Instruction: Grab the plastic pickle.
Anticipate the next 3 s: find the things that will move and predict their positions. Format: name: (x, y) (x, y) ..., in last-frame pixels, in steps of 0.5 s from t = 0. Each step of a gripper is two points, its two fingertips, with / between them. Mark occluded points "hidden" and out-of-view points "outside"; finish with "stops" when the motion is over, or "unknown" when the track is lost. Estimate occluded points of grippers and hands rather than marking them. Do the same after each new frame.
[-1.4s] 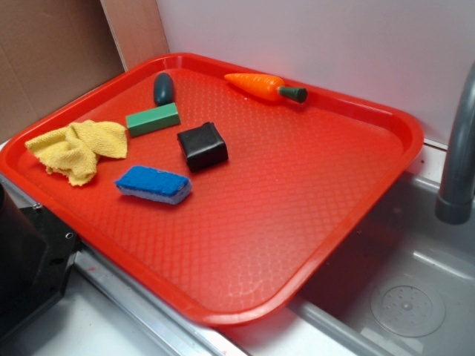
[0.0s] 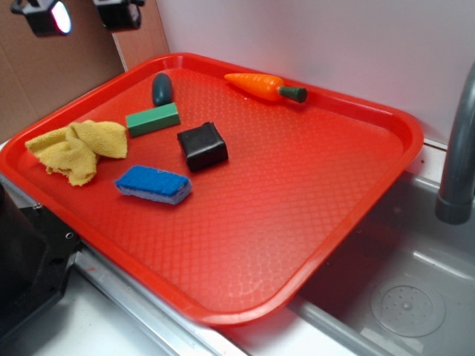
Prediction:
dark green plastic pickle: (162, 89) (163, 89) (162, 89) (156, 89) (149, 61) (124, 19) (91, 9)
robot's right gripper: (65, 34)/(122, 29) (99, 72)/(150, 66) (132, 91)/(177, 86) (146, 92)/(178, 88) (143, 66)/(173, 67) (137, 25)/(168, 26) (103, 19)/(132, 22)

